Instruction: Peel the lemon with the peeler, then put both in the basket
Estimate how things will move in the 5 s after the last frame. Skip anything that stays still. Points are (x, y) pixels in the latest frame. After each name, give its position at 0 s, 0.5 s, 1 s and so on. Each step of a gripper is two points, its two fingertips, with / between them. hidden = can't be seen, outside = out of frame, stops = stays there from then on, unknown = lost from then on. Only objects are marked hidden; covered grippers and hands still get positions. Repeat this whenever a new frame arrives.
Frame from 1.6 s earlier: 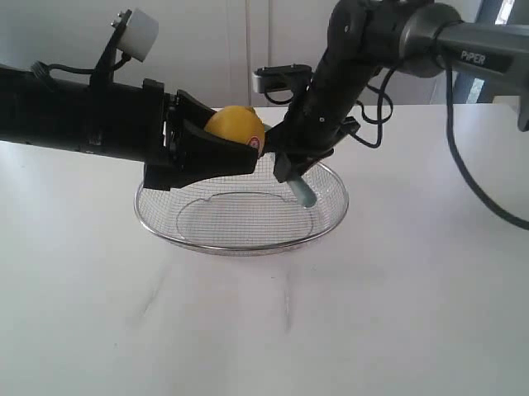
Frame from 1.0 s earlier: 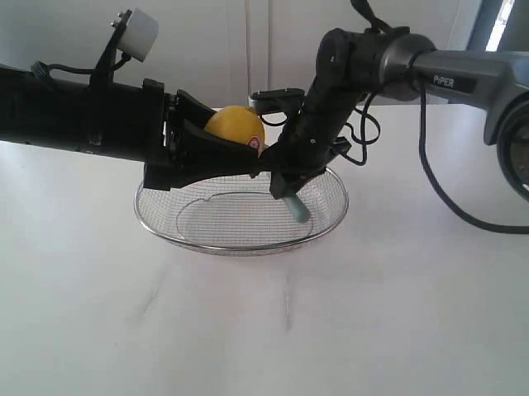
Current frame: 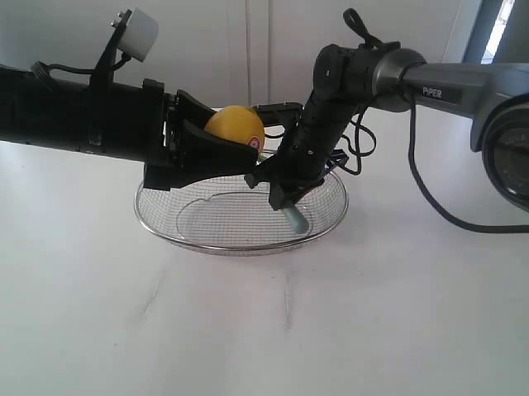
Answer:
teal peeler: (280, 194) (273, 201) (265, 209) (259, 215) stops
robot's right gripper: (272, 206)/(285, 202) (268, 207)/(289, 201) (267, 201)/(289, 196) (277, 193)/(284, 191) (280, 187)/(280, 187) (285, 184)/(285, 184) (311, 143)/(311, 143) (352, 132)/(352, 132) (397, 126)/(397, 126) (454, 167)/(454, 167) (466, 171)/(467, 171)

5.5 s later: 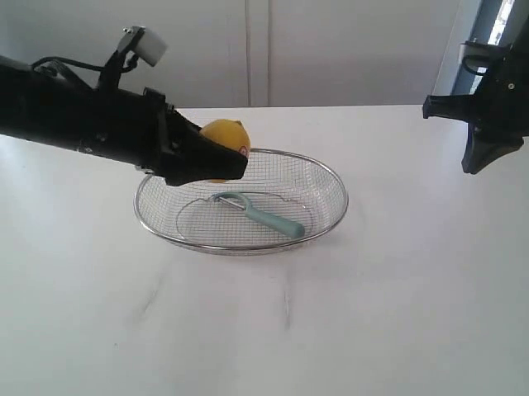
yellow lemon: (222, 149) (181, 154) (179, 163) (186, 176) (193, 196) (196, 199) (198, 202) (201, 204) stops
robot's left gripper: (228, 154)/(249, 167) (176, 161)/(206, 174) (164, 161)/(200, 183) (175, 175)/(210, 195) (184, 196)/(217, 215) (186, 198)/(218, 219) (186, 196)/(219, 217) (185, 194)/(221, 218) (183, 197)/(220, 221) (176, 189)/(214, 213) (171, 186)/(191, 198)
robot's right gripper: (466, 171)/(466, 171) (466, 171)/(466, 171) (466, 171)/(466, 171) (465, 168)/(466, 168) (461, 155)/(461, 155) stops

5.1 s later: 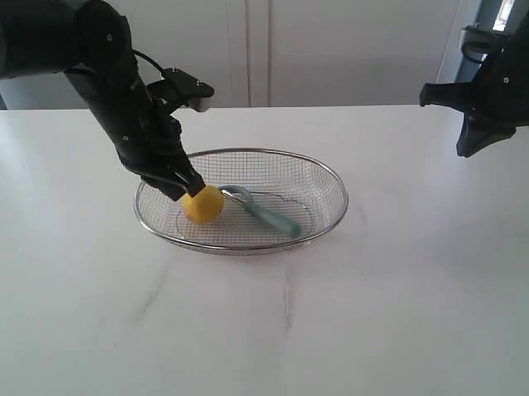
robot's left gripper: (172, 189)/(183, 196) (165, 192)/(167, 193) (98, 183)/(100, 184) (62, 183)/(65, 184) (63, 181)/(67, 182) (64, 181)/(67, 182) (52, 119)/(55, 120) (35, 87)/(39, 88) outside outside outside

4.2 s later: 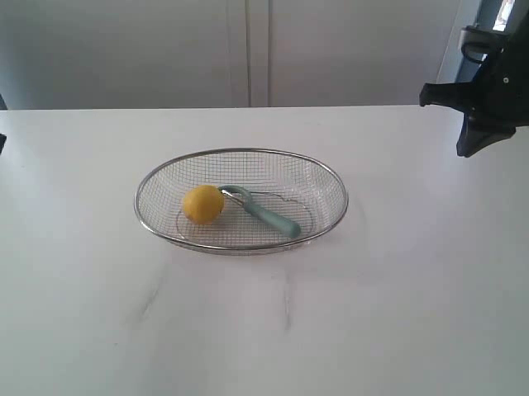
robot's right gripper: (461, 154)/(461, 154) (461, 154)/(461, 154) (461, 154)/(461, 154) (460, 153)/(461, 153) (460, 152)/(460, 152) (459, 148)/(459, 148) (459, 147)/(459, 147) (460, 147)/(460, 147) (462, 147)/(462, 147) (462, 147)/(462, 147) (470, 128)/(470, 128)

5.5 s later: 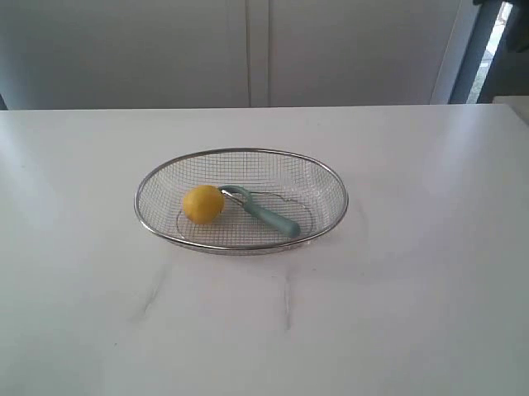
robot's right gripper: (511, 48)/(511, 48) outside outside outside outside outside outside outside outside stops

